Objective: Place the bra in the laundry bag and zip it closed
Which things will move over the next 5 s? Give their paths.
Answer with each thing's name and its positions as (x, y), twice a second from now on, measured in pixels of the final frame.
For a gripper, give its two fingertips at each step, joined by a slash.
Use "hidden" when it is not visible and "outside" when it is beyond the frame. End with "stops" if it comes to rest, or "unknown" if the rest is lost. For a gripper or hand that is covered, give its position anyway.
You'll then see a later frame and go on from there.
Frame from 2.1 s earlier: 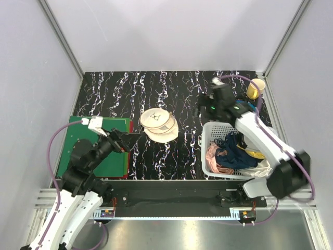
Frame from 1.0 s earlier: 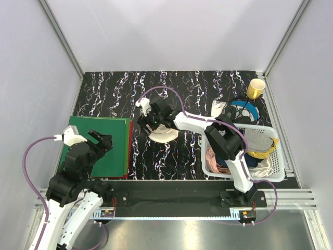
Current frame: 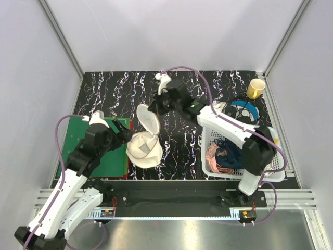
cream mesh laundry bag: (145, 140) (161, 141) (166, 140) stops
grey bra with black straps: (257, 141) hidden hidden hidden hidden (256, 142) (256, 143) (241, 118) (205, 95) (169, 97) (151, 100)
robot's left gripper: (119, 139)/(132, 132) (132, 147)/(146, 139) (137, 141)/(149, 135) (159, 147)/(170, 147) (162, 147)/(172, 151) (158, 149)/(168, 154) (158, 149)/(168, 155) (156, 149)/(167, 155) (142, 123)/(154, 122) (132, 119)/(144, 113) (141, 112)/(148, 109)
robot's right gripper: (150, 109)/(150, 109) (171, 111)/(171, 111) (193, 106)/(206, 107) (227, 136)/(240, 143) (247, 137)/(258, 145) (237, 135)/(250, 141) (247, 133)/(252, 135) (250, 115)/(250, 115) (204, 75)/(204, 75) (155, 89)/(167, 88) (170, 102)/(180, 103)

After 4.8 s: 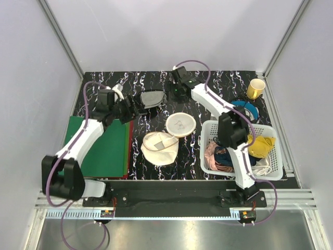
robot's left gripper: (136, 117)/(146, 112) (143, 101)/(151, 99) (145, 109)/(152, 107) (145, 112)/(152, 109) (144, 112)/(151, 109) (144, 113)/(151, 109) (144, 113)/(151, 110) (144, 113)/(151, 110) (143, 112)/(150, 109) (142, 112)/(149, 107) (142, 106)/(145, 102)
robot's right gripper: (165, 102)/(178, 103) (168, 96)/(176, 100) (160, 101)/(168, 106) (157, 101)/(161, 103) (157, 101)/(160, 103) (157, 104)/(161, 106) (157, 102)/(162, 104) (156, 99)/(159, 100) (159, 107)/(165, 108) (158, 105)/(165, 108) (157, 105)/(163, 104)

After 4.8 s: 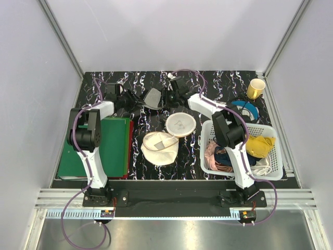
grey bra with black straps: (153, 99) (155, 101) (155, 101) (156, 101) (157, 102) (157, 102) (155, 104) (155, 105) (152, 107) (149, 111) (148, 112)
robot's left gripper: (141, 107)/(145, 103) (144, 106)/(145, 104) (144, 103)/(144, 103) (146, 105)/(146, 105) (147, 104)/(147, 104) (147, 104)/(147, 104) (145, 109)/(148, 105) (138, 109)/(146, 100) (142, 108)/(148, 101) (145, 104)/(146, 103) (146, 102)/(146, 102)
robot's right gripper: (159, 106)/(165, 107) (148, 96)/(155, 93) (148, 107)/(154, 104) (148, 104)/(152, 101) (147, 105)/(152, 102) (148, 105)/(149, 104) (150, 108)/(150, 108) (149, 109)/(149, 109) (145, 110)/(145, 110) (141, 110)/(141, 110) (147, 112)/(154, 110)

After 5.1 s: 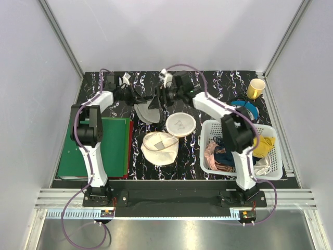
grey bra with black straps: (148, 112) (164, 119) (169, 137) (173, 147) (178, 142) (179, 135) (178, 119) (172, 111) (166, 111) (158, 115) (156, 129)
robot's left gripper: (146, 102)/(146, 102) (162, 99)/(162, 99) (175, 123)/(175, 123) (180, 134)/(180, 134) (183, 127)/(183, 127) (184, 119)/(184, 120) (136, 113)/(146, 111) (140, 141)/(146, 135) (142, 143)/(146, 139) (145, 140)/(145, 140) (147, 136)/(147, 136)
robot's right gripper: (149, 108)/(156, 106) (164, 112)/(174, 107) (183, 133)/(191, 122) (188, 146)/(192, 131) (182, 144)/(184, 131) (178, 133)/(178, 133) (180, 121)/(180, 121) (171, 110)/(171, 110) (165, 110)/(165, 110) (160, 112)/(160, 112) (156, 129)/(156, 129)

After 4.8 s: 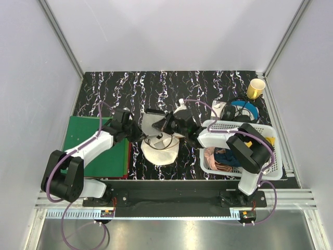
cream mesh laundry bag: (167, 140) (165, 140) (167, 142) (169, 142) (169, 142) (172, 140) (172, 136) (172, 134) (173, 134) (170, 132) (160, 130)
grey bra with black straps: (155, 125) (158, 138) (159, 141) (159, 141) (159, 139) (159, 136) (156, 132) (158, 130) (161, 130) (157, 130) (146, 130)
robot's left gripper: (147, 136)/(147, 136) (149, 130)/(149, 130) (161, 132)/(161, 132) (150, 127)/(157, 124) (138, 129)/(140, 128) (148, 135)/(149, 135) (138, 133)/(143, 130) (142, 128)/(146, 126) (154, 125)/(158, 124) (161, 132)/(163, 132) (143, 133)/(144, 132)
robot's right gripper: (154, 125)/(154, 125) (160, 141)/(160, 141) (157, 141)/(157, 141) (158, 138)/(158, 138) (159, 138)/(159, 138) (158, 134)/(158, 134) (159, 133)/(159, 133) (152, 129)/(160, 129) (160, 124)/(175, 124) (172, 121)/(189, 122) (172, 128)/(187, 128)

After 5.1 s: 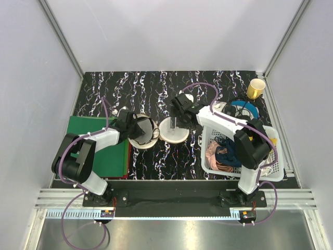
cream mesh laundry bag: (159, 131) (157, 131) (159, 130) (165, 127) (169, 127) (171, 128) (170, 128) (172, 127) (173, 128) (173, 130) (172, 132)
grey bra with black straps: (145, 131) (144, 131) (147, 131) (156, 130) (161, 132) (163, 134) (161, 132) (165, 136) (169, 140) stops
robot's left gripper: (142, 133)/(143, 132) (142, 133)/(142, 132) (144, 133)/(144, 133) (156, 133)/(157, 133) (160, 132)/(164, 130) (157, 130)/(169, 131) (177, 137)/(191, 150) (183, 132)/(183, 132) (173, 130)/(173, 130) (170, 131)/(170, 131) (168, 132)/(168, 132)
robot's right gripper: (174, 127)/(187, 128) (179, 133)/(188, 134) (188, 130)/(188, 130) (187, 118)/(187, 118) (191, 118)/(191, 118) (193, 122)/(193, 122) (191, 122)/(191, 122) (192, 119)/(193, 119) (186, 127)/(199, 130) (180, 129)/(189, 134) (180, 131)/(180, 131)

